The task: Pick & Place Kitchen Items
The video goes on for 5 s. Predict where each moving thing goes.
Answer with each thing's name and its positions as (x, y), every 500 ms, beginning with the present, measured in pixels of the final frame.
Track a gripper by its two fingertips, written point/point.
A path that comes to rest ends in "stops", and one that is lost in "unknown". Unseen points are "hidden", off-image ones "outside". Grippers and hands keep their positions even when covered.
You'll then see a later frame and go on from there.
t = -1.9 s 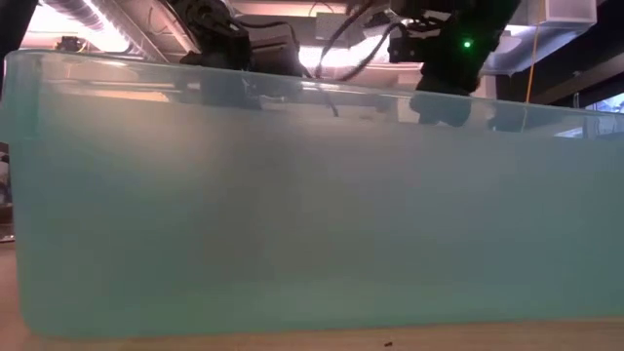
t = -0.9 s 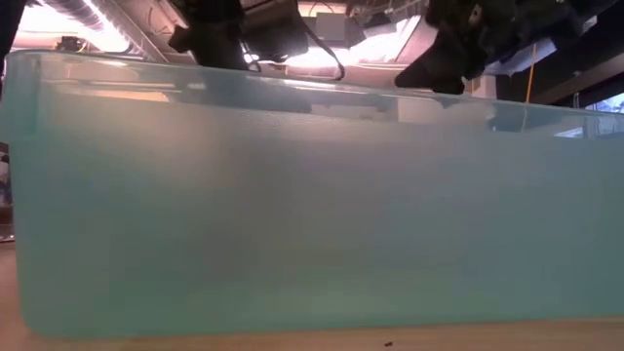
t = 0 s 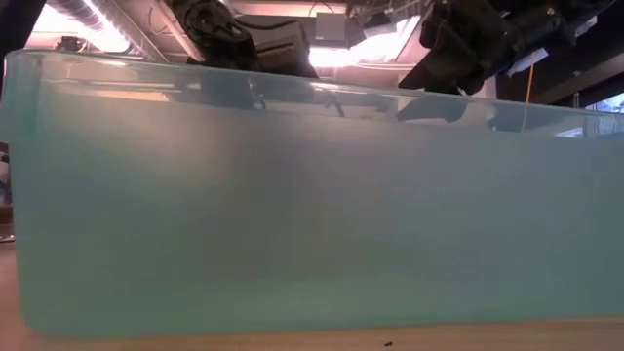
wooden spatula: hidden hidden hidden hidden hidden (80, 23) (84, 30) (87, 37) (81, 47) (61, 63) (44, 76)
left gripper: (234, 219)/(293, 219) (250, 228)/(280, 228) (253, 217)/(270, 217) (226, 172)/(239, 172) (191, 119)/(204, 118) (156, 66)/(168, 64) (143, 80)/(158, 79) (130, 93)/(147, 93) (122, 113)/(141, 113) (122, 142)/(138, 142) (122, 166)/(137, 166)
right gripper: (395, 115)/(402, 119) (394, 114)/(401, 118) (395, 115)/(402, 119) (397, 116)/(404, 120) (399, 118)/(406, 121) (401, 120)/(408, 123) (407, 122)/(415, 125) (413, 124)/(423, 127) stops

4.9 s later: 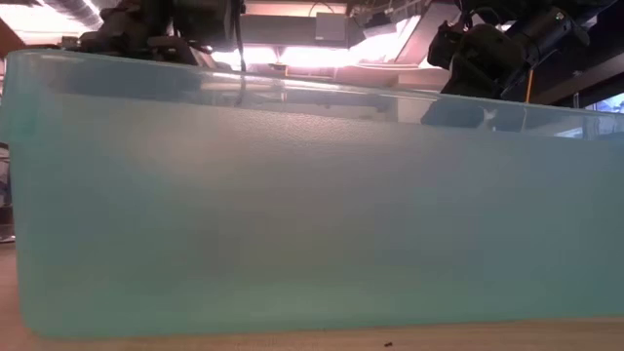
left gripper: (122, 166)/(137, 166) (122, 169)/(137, 169) (118, 173)/(135, 173) (109, 175)/(138, 175) (103, 175)/(145, 175) (91, 168)/(135, 175) (88, 162)/(132, 172) (97, 124)/(175, 124) (24, 74)/(68, 60) outside outside

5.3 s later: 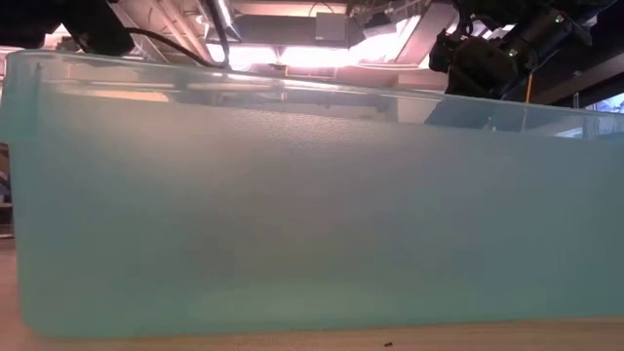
left gripper: outside outside outside outside (258, 127)/(283, 127) (215, 131)/(244, 131) (193, 155)/(234, 155) (198, 188)/(246, 188) (200, 211)/(249, 211) (200, 218)/(249, 218) (200, 227)/(245, 227)
right gripper: (419, 129)/(429, 132) (419, 128)/(429, 131) (411, 127)/(421, 130) (394, 127)/(404, 131) (389, 127)/(399, 131) (408, 114)/(417, 124) (418, 95)/(431, 118) (422, 91)/(435, 118) stops

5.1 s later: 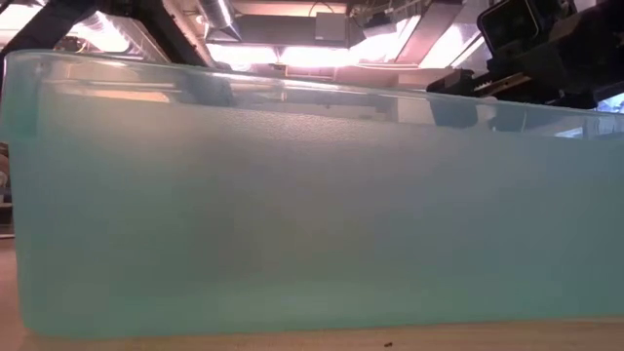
left gripper: (200, 229)/(244, 229) (200, 234)/(239, 234) (204, 234)/(227, 234) (206, 233)/(221, 233) (208, 217)/(221, 217) (195, 168)/(207, 168) (161, 107)/(173, 107) (115, 76)/(127, 77) (85, 122)/(98, 124) (68, 154)/(81, 157) (67, 166)/(84, 169)

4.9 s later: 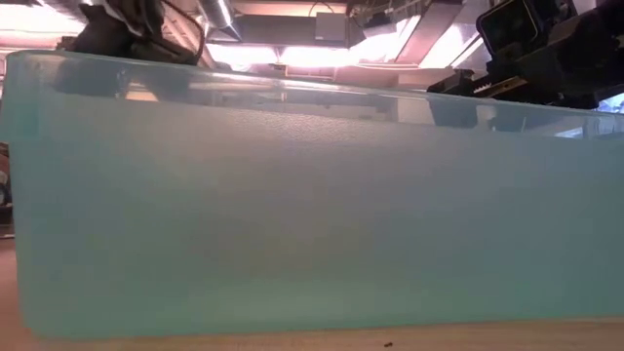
left gripper: (68, 166)/(81, 168) (64, 166)/(94, 170) (72, 148)/(110, 154) (132, 99)/(153, 100) (170, 121)/(199, 121) (195, 166)/(232, 166) (200, 188)/(241, 188) (200, 201)/(244, 201) (200, 209)/(244, 209) (200, 228)/(244, 228) (200, 244)/(244, 244)

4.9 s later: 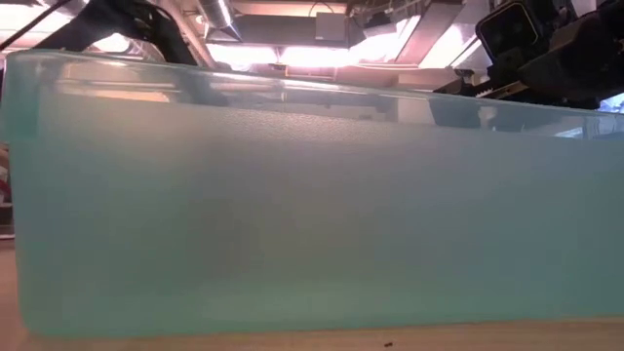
red plastic utensil: hidden hidden hidden hidden hidden hidden hidden hidden hidden (292, 33) (299, 8)
left gripper: (200, 244)/(244, 244) (200, 244)/(244, 244) (205, 224)/(249, 224) (210, 224)/(249, 224) (210, 229)/(244, 229) (215, 234)/(233, 234) (218, 230)/(231, 230) (227, 198)/(240, 198) (239, 132)/(252, 132) outside outside
right gripper: (429, 93)/(439, 121) (429, 93)/(439, 121) (429, 93)/(439, 121) (429, 93)/(439, 121) (429, 93)/(439, 121) (429, 93)/(439, 121) (429, 93)/(439, 121) (428, 81)/(436, 111) (422, 33)/(425, 70) outside outside

